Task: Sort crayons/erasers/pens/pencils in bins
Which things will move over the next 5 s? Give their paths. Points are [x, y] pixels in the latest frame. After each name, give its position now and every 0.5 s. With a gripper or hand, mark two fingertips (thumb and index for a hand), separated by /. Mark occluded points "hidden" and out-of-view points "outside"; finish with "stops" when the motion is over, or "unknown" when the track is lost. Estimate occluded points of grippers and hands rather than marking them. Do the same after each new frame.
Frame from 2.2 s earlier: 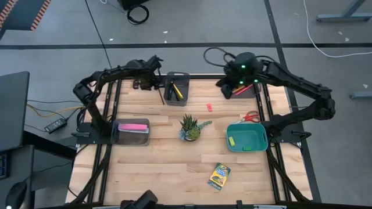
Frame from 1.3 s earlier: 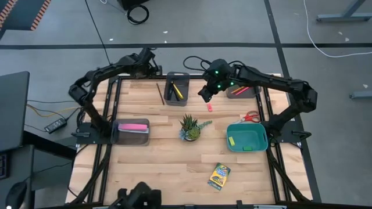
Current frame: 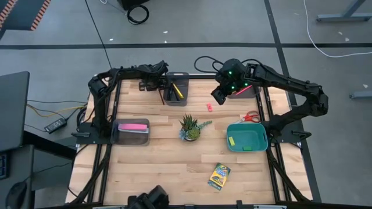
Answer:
brown pencil: [160, 94] [156, 96] [151, 100] [149, 101] [149, 101] [149, 101] [149, 101] [149, 101] [149, 101] [148, 101] [145, 101]
yellow pen: [178, 91] [175, 91] [170, 93] [176, 94] stops
human hand: outside outside outside outside [124, 207]/[118, 199] [130, 199]/[115, 197] [127, 203]/[113, 200] [129, 201]/[114, 199] [131, 200]/[116, 199] outside outside
robot's left gripper: [155, 91]/[160, 91] [151, 93]/[156, 93] [144, 96]/[149, 97] [145, 89]/[151, 89] [141, 88]/[142, 93] [150, 92]/[147, 96] [144, 100]/[143, 102] [149, 96]/[147, 100] [149, 99]/[147, 103] [147, 103]/[147, 103] [141, 101]/[141, 101]

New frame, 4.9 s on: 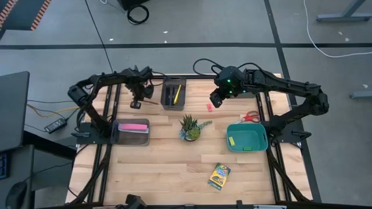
brown pencil: [145, 101] [143, 102] [142, 103] [142, 103] [142, 103] [142, 103] [144, 103] [147, 104] [153, 110] [160, 117] [160, 117]
robot's left gripper: [143, 101]/[143, 101] [141, 97]/[141, 97] [140, 99]/[139, 100] [137, 102]/[136, 106] [136, 95]/[135, 101] [135, 93]/[135, 98] [138, 98]/[137, 103] [145, 105]/[145, 107] [155, 110]/[155, 110] [161, 106]/[161, 106] [153, 100]/[153, 100]
robot's right gripper: [210, 95]/[212, 94] [210, 95]/[212, 94] [209, 93]/[210, 91] [205, 90]/[207, 89] [205, 90]/[207, 88] [206, 90]/[207, 88] [206, 91]/[207, 89] [206, 91]/[207, 89] [206, 91]/[207, 89] [206, 91]/[207, 89] [194, 107]/[194, 105]

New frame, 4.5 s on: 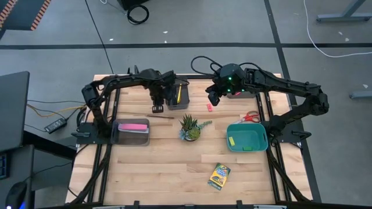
robot's left gripper: [161, 106]/[161, 106] [152, 98]/[152, 98] [148, 78]/[148, 78] [141, 68]/[141, 69] [136, 68]/[136, 69] stops
robot's right gripper: [206, 91]/[207, 89] [192, 108]/[193, 106] [176, 113]/[176, 108] [165, 117]/[165, 112] [169, 123]/[169, 119] [172, 120]/[173, 116] [173, 124]/[173, 119] [173, 123]/[173, 119] [172, 121]/[172, 120] [171, 118]/[171, 117] [168, 111]/[168, 110]

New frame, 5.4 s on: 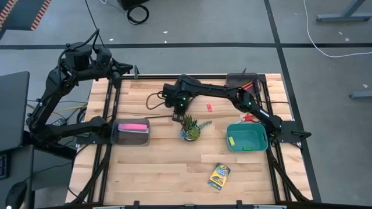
gray plastic pen bin: [184, 90] [188, 89] [190, 88] stops
robot's right gripper: [178, 114]/[179, 112] [188, 106]/[189, 103] [189, 105]/[190, 103] [171, 100]/[171, 97] [161, 115]/[161, 111] [168, 119]/[168, 116] [169, 119]/[169, 115] [172, 121]/[172, 119] [170, 119]/[170, 119] [177, 113]/[177, 113] [163, 109]/[163, 108]

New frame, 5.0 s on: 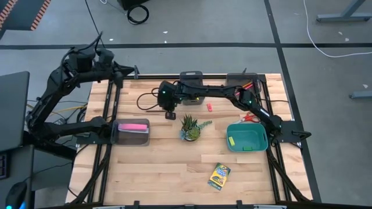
robot's left gripper: [135, 69]/[135, 69] [133, 83]/[134, 84] [146, 93]/[147, 95] [145, 108]/[146, 113] [144, 109]/[144, 115] [146, 108]/[146, 113] [145, 110]/[145, 114] [147, 108]/[146, 112] [145, 111]/[145, 114] [147, 107]/[147, 110] [145, 110]/[145, 113]
robot's right gripper: [163, 109]/[163, 108] [167, 97]/[167, 96] [184, 74]/[185, 72] [207, 72]/[207, 70] [211, 73]/[212, 71] stops

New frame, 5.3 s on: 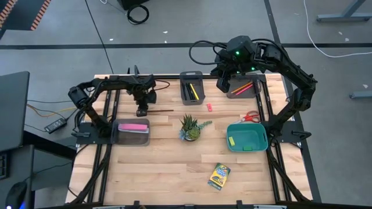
brown pencil: [159, 111] [159, 111] [160, 110] [167, 111] [173, 117] [173, 120] [173, 121] [173, 121] [176, 120] [181, 119] [186, 118]
robot's left gripper: [147, 109]/[147, 112] [148, 110]/[148, 112] [149, 112]/[149, 113] [155, 113]/[155, 113] [164, 111]/[164, 111] [162, 116]/[162, 117] [163, 120]/[162, 124] [161, 122]/[161, 127] [161, 123]/[162, 125] [162, 124]/[163, 124] [174, 122]/[174, 122]

